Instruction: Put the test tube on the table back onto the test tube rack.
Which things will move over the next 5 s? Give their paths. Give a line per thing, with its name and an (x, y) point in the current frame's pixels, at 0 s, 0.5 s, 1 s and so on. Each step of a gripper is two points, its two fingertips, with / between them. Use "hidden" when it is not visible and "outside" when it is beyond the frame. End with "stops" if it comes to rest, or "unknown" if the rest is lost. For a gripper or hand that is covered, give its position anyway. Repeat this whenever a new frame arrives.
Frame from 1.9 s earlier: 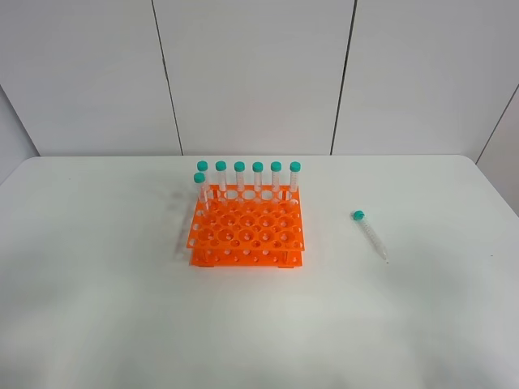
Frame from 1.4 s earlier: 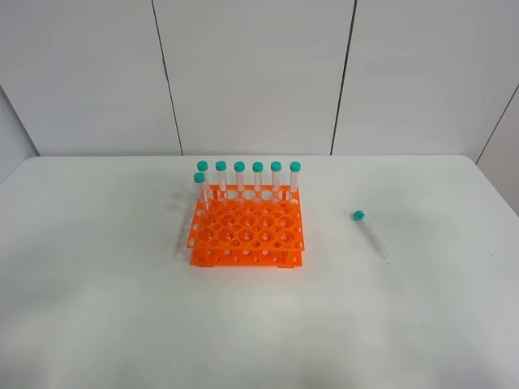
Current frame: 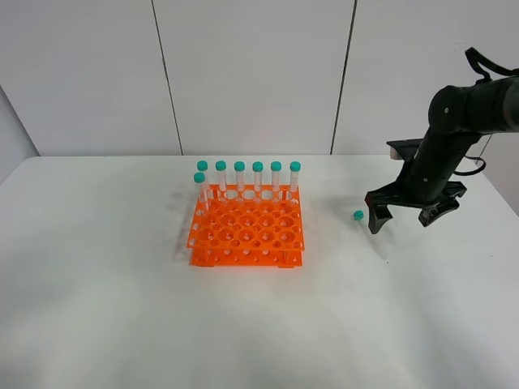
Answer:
clear test tube with teal cap: (371, 235) (371, 235) (371, 235) (371, 235) (371, 235) (373, 235) (382, 202) (370, 175) (351, 153) (329, 149) (305, 161)
right gripper: (374, 233)/(424, 226) (364, 241)/(412, 234) (360, 248)/(405, 241) (365, 252)/(399, 246) (373, 251)/(391, 248) (377, 251)/(388, 249) (386, 221)/(396, 219) (377, 196)/(385, 192) (360, 176)/(366, 171) (340, 173)/(345, 168) (317, 185)/(322, 180)

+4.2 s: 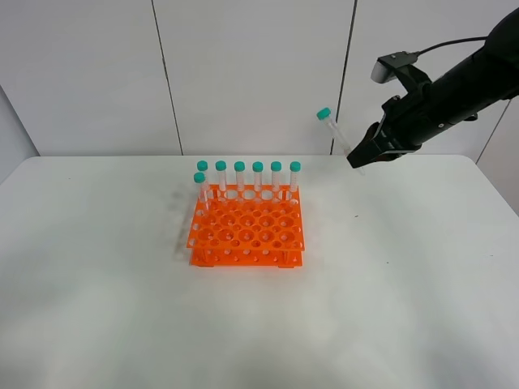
clear test tube with teal cap: (342, 143) (318, 155) (293, 167) (279, 174) (279, 173) (279, 173) (278, 173) (263, 176) stops
left gripper: outside outside outside outside outside (17, 130)/(15, 135) (139, 133)/(136, 138) (194, 122)/(164, 151) (230, 128)/(204, 159) (249, 134)/(221, 160) (257, 138)/(228, 162)
right gripper: (352, 166)/(357, 161) (329, 178)/(334, 174) (306, 191)/(311, 186) (293, 198)/(298, 193) (293, 198)/(298, 193) (293, 197)/(298, 192) (292, 197)/(298, 192) (277, 199)/(283, 194) stops

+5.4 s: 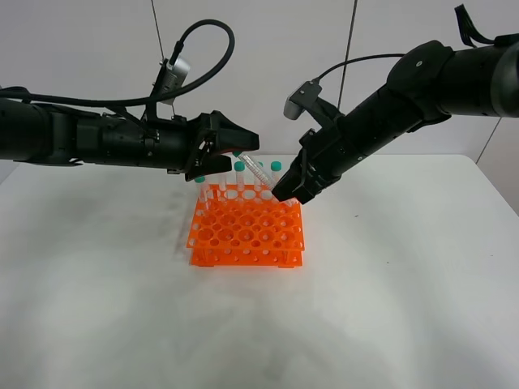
left gripper: (259, 142)/(231, 164) (256, 133)/(235, 152) (267, 140)/(245, 157) stops
right gripper: (277, 199)/(283, 194) (277, 199)/(283, 194) (278, 200)/(285, 195) (278, 200)/(285, 195) (278, 200)/(285, 195) (278, 200)/(285, 195) (274, 198)/(288, 189) (268, 180)/(289, 163) (287, 150)/(317, 134) (340, 158)/(384, 147) (393, 166)/(452, 159)

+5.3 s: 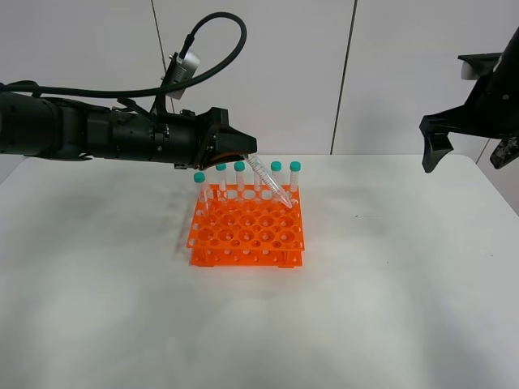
clear test tube with teal cap: (265, 177) (266, 177) (267, 178) (267, 178) (269, 178) (267, 176) (245, 140) (216, 134) (191, 140) (191, 142) (198, 152)
left gripper: (256, 145)/(246, 154) (256, 145)/(246, 154) (258, 145)/(247, 154) (258, 145)/(247, 154) (259, 145)/(248, 154) (258, 143)/(246, 152) (237, 109)/(226, 118) (215, 102)/(207, 112) (198, 109)/(193, 119) (201, 127)/(194, 121) (210, 149)/(203, 129)
right gripper: (427, 172)/(495, 167) (491, 236)/(517, 234) outside outside outside outside outside outside outside outside outside

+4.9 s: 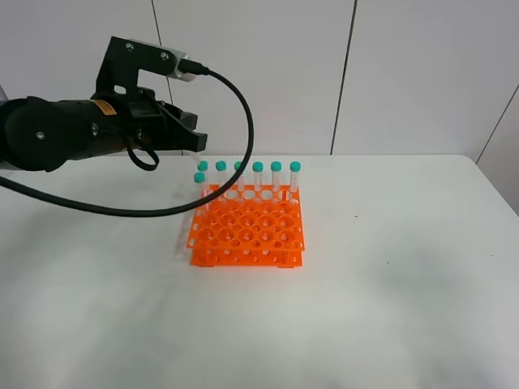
clear test tube with teal cap: (191, 143) (214, 157) (227, 161) (222, 172) (224, 170) (223, 174) (222, 178) (220, 183) (220, 190) (220, 190) (221, 195)
left gripper: (204, 143)/(195, 123) (229, 148)/(219, 129) (247, 145)/(231, 127) (243, 154)/(227, 137) (244, 151)/(228, 135) (243, 154)/(227, 139) (242, 158)/(226, 143) (241, 162)/(225, 147) (240, 170)/(225, 155) (240, 169)/(225, 154) (241, 175)/(225, 160)

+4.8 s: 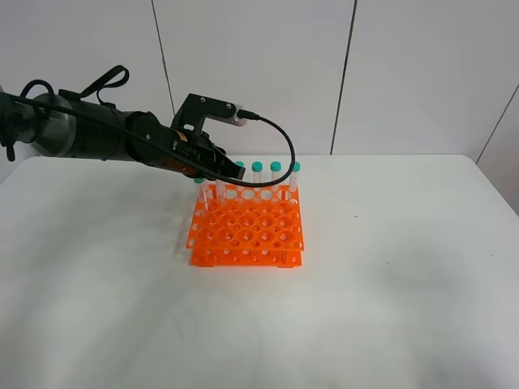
clear test tube with teal cap: (221, 195) (221, 195) (221, 199) (221, 199) (221, 200) (222, 204) stops
left gripper: (241, 175)/(225, 160) (241, 175)/(225, 160) (240, 178)/(225, 163) (240, 178)/(225, 163) (241, 180)/(225, 164) (242, 186)/(227, 170) (244, 189)/(228, 172) (245, 190)/(230, 173) (247, 190)/(231, 173) (246, 189)/(230, 173) (245, 189)/(236, 171)

